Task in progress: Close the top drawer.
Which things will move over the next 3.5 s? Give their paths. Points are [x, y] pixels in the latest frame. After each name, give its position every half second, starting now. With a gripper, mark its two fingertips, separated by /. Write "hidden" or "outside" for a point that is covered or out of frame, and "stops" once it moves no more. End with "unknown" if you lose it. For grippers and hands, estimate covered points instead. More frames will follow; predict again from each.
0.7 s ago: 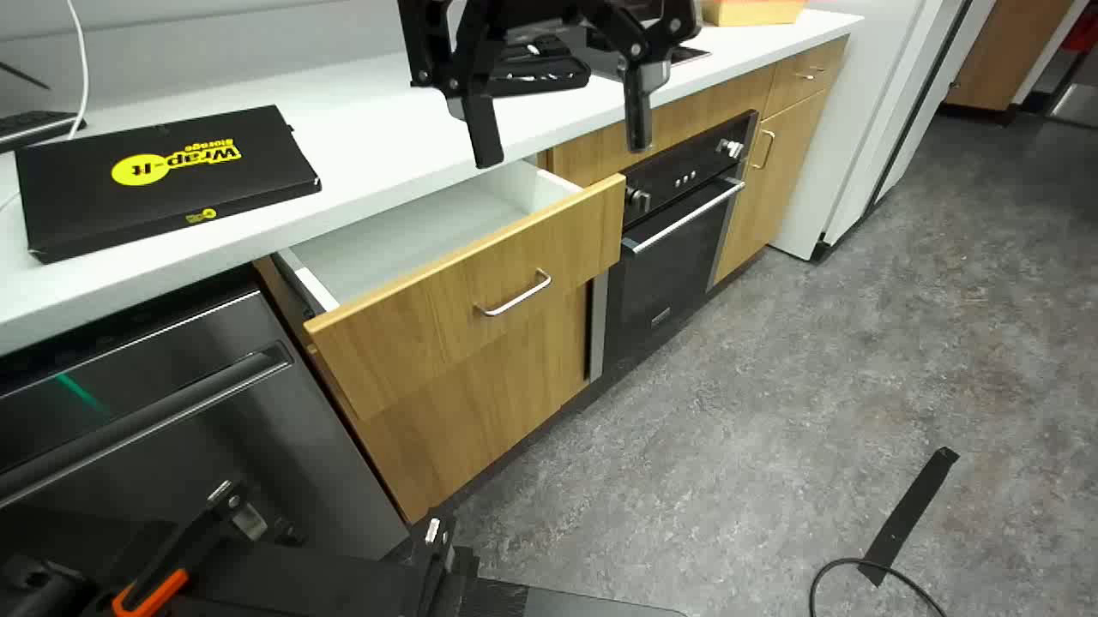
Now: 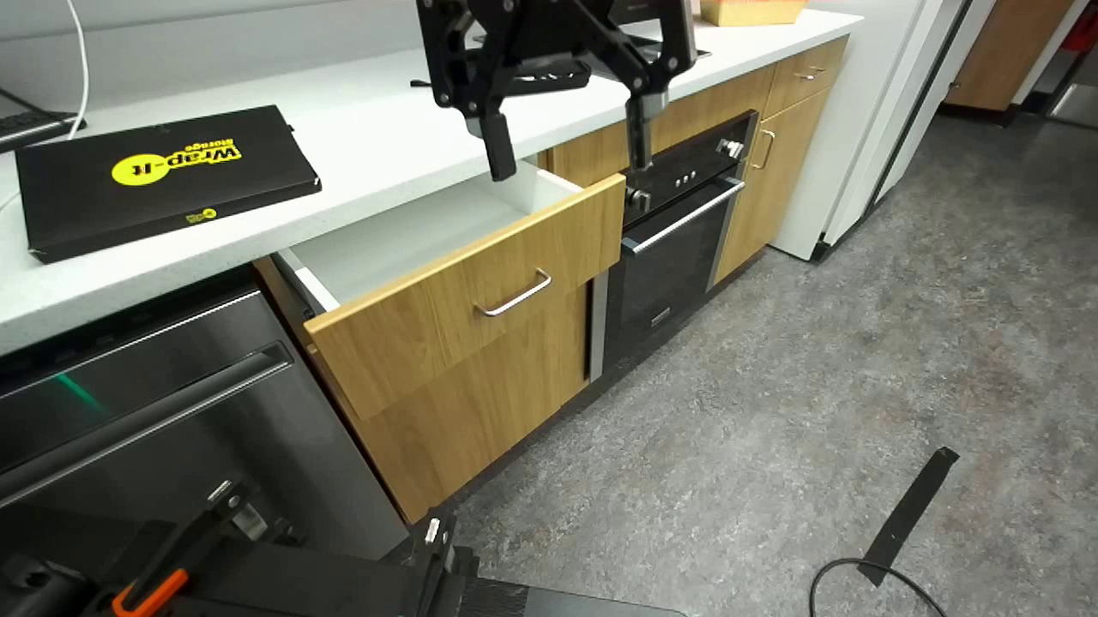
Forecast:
wooden drawer with metal handle: [451, 278] [451, 278] [451, 278] [448, 276] [445, 275] [439, 272] [423, 260] [412, 252]
black robot gripper: [503, 177]/[640, 168] [534, 214]/[648, 217] [566, 252]/[657, 266] [567, 267]/[645, 282] [569, 281]/[633, 299] [562, 289]/[615, 308] [527, 270]/[578, 288] [503, 257]/[552, 274]

